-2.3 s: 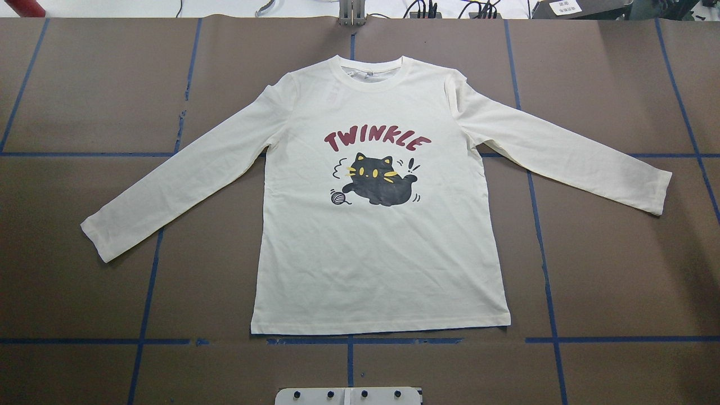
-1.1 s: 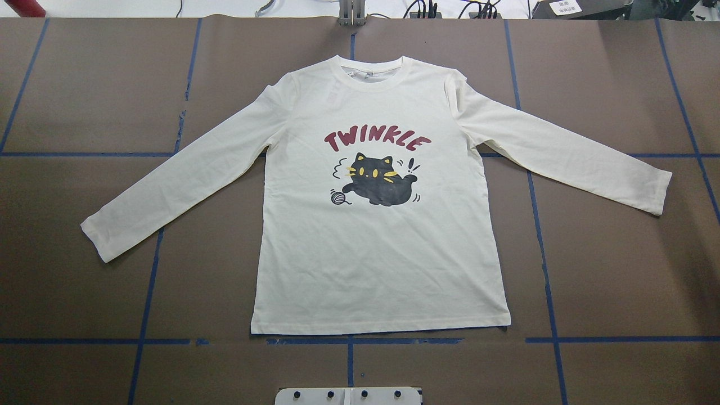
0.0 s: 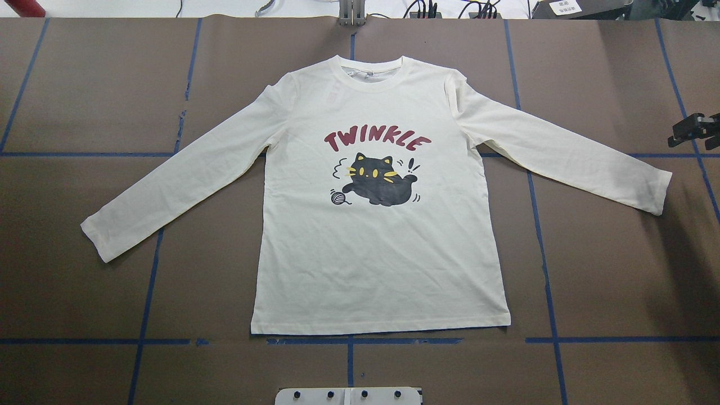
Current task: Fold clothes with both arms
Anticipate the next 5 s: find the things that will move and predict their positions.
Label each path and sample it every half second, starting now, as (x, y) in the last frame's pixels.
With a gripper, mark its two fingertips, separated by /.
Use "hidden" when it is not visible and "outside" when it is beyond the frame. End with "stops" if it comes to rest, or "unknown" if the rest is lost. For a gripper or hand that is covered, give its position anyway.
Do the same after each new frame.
white long-sleeve shirt: (376, 194) (376, 194) (376, 194) (376, 194) (376, 194) (372, 194) (361, 196) (353, 198) stops
robot's left gripper: outside outside outside outside outside outside outside outside outside outside (10, 185)/(48, 185)
robot's right gripper: (670, 145)/(704, 147) (659, 164)/(690, 165) (653, 174)/(682, 175) (651, 179)/(676, 180) (655, 174)/(655, 174) (597, 138)/(598, 138) (419, 115)/(420, 115) (276, 135)/(277, 135) (249, 146)/(261, 150) (235, 138)/(274, 152) (321, 130)/(363, 150)

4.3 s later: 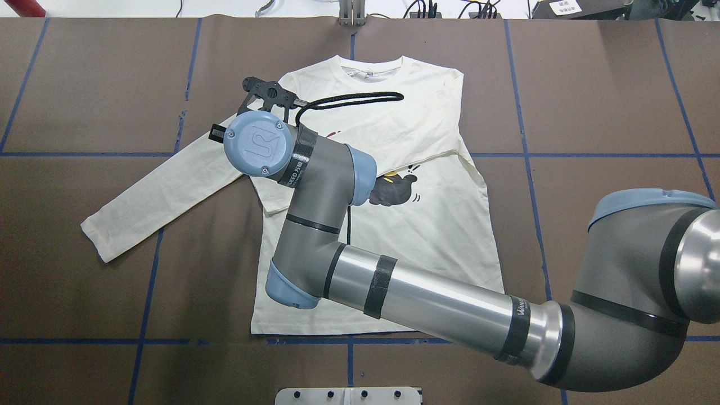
robot's left gripper: outside outside/(10, 155) (31, 207)/(67, 207) (57, 218)/(91, 221) (65, 211)/(98, 214) (76, 213)/(104, 216) (78, 216)/(105, 219) (83, 220)/(100, 222) (94, 222)/(95, 222) (127, 217)/(127, 217) (270, 137)/(270, 137)
robot's right gripper: (239, 142)/(265, 151) (267, 136)/(311, 154) (366, 125)/(407, 147) (396, 131)/(437, 153) (401, 133)/(442, 154) (403, 134)/(443, 156) (402, 135)/(443, 156) (401, 135)/(442, 156) (400, 135)/(441, 156) (417, 121)/(458, 144) (478, 112)/(519, 132)

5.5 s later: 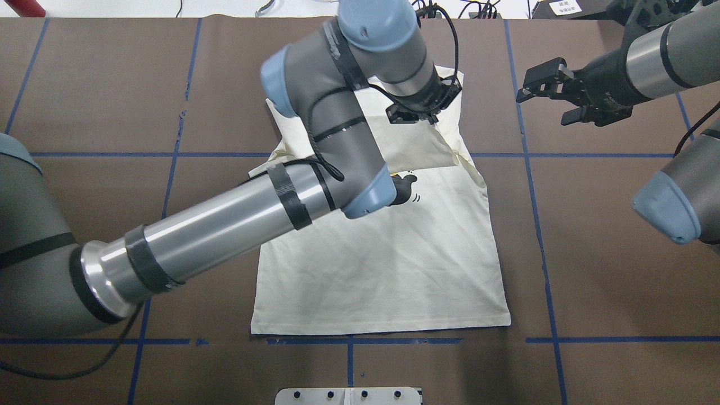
robot's left gripper: (437, 123)/(438, 122) (449, 143)/(450, 143) (455, 145)/(455, 145) (458, 152)/(472, 146) (406, 148)/(443, 132) (300, 152)/(335, 146) (257, 157)/(289, 152) stops
robot's right gripper: (520, 98)/(561, 119) (538, 101)/(580, 121) (547, 106)/(589, 126) (550, 109)/(591, 130) (539, 149)/(581, 169) (490, 231)/(531, 251) (486, 289)/(522, 308) (498, 311)/(532, 330) (496, 316)/(527, 334) (492, 318)/(519, 333) (502, 321)/(506, 323)

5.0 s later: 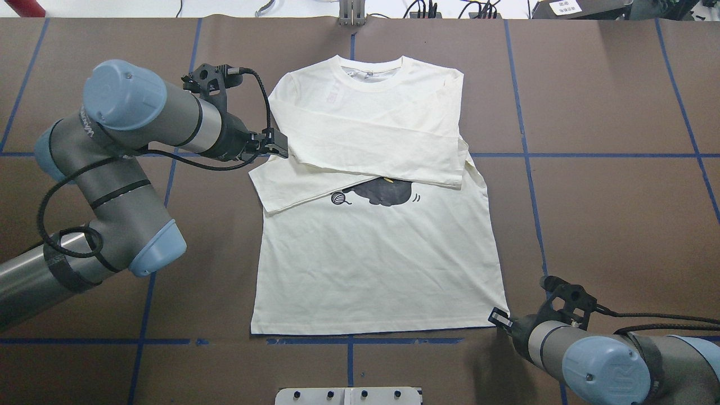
white long-sleeve shirt: (377, 201) (377, 201) (377, 201) (377, 201) (377, 201) (377, 201) (377, 201) (377, 201) (376, 202) (375, 210) (371, 226)
robot's left gripper: (254, 157)/(286, 153) (260, 174)/(291, 165) (252, 257)/(284, 247) (251, 329)/(281, 317) (246, 349)/(274, 337) (248, 340)/(275, 329) (247, 334)/(272, 325) (255, 331)/(264, 328) (262, 327)/(263, 327) (250, 345)/(251, 345) (228, 362)/(229, 362)
robot's right gripper: (500, 321)/(506, 324) (502, 314)/(503, 315) (500, 310)/(501, 310) (500, 310)/(501, 310) (500, 310)/(501, 311) (500, 310)/(501, 310) (501, 310)/(501, 311) (500, 311)/(501, 311) (500, 311)/(500, 311) (503, 335)/(504, 335) (499, 369)/(499, 370)

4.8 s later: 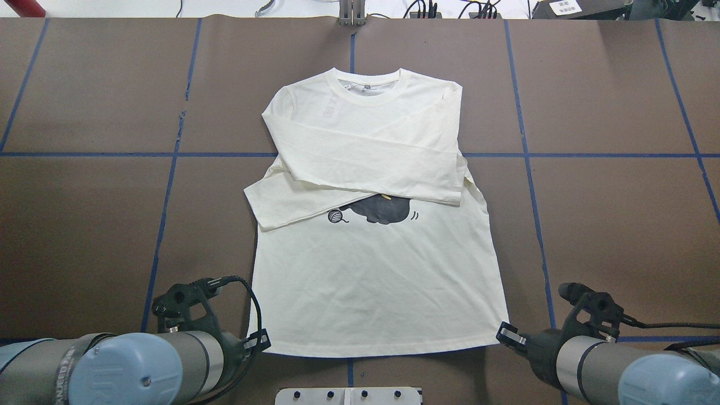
white long-sleeve shirt: (374, 220) (367, 235) (362, 230) (360, 184) (361, 170) stops
robot's left gripper: (239, 360)/(239, 360) (207, 364)/(208, 364) (231, 299)/(231, 299) (246, 154)/(246, 154) (251, 111)/(251, 111) (260, 103)/(260, 103) (260, 100)/(261, 99) (243, 102)/(259, 97) (233, 105)/(249, 100) stops
robot's right gripper: (502, 360)/(502, 361) (495, 374)/(496, 375) (497, 324)/(498, 324) (481, 205)/(482, 206) (476, 145)/(476, 145) (473, 125)/(474, 125) (471, 125)/(472, 125) (459, 117)/(480, 126) (463, 158)/(500, 179) (464, 205)/(489, 224) (458, 220)/(482, 238)

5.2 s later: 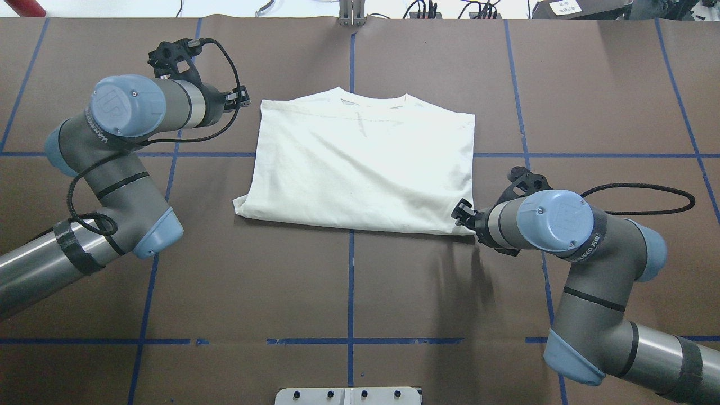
white long-sleeve shirt: (363, 166) (363, 166) (374, 185) (387, 207) (396, 232) (406, 258) (409, 268) (409, 268) (408, 266) (382, 247) (366, 217)
robot's left gripper: (231, 107)/(247, 101) (230, 107)/(246, 101) (230, 108)/(246, 102) (237, 105)/(253, 99) (247, 131)/(265, 123) (271, 199)/(289, 187) (276, 244)/(294, 232) (276, 246)/(292, 235) (278, 233)/(281, 231) (273, 169)/(274, 168) (290, 86)/(292, 85)
robot's right gripper: (462, 223)/(482, 239) (470, 228)/(482, 237) (468, 232)/(469, 232) (471, 298)/(472, 298) (468, 401)/outside (457, 321)/(498, 348) (458, 264)/(495, 293) (456, 260)/(493, 289) (457, 260)/(493, 289) (456, 260)/(492, 289) (448, 253)/(484, 282)

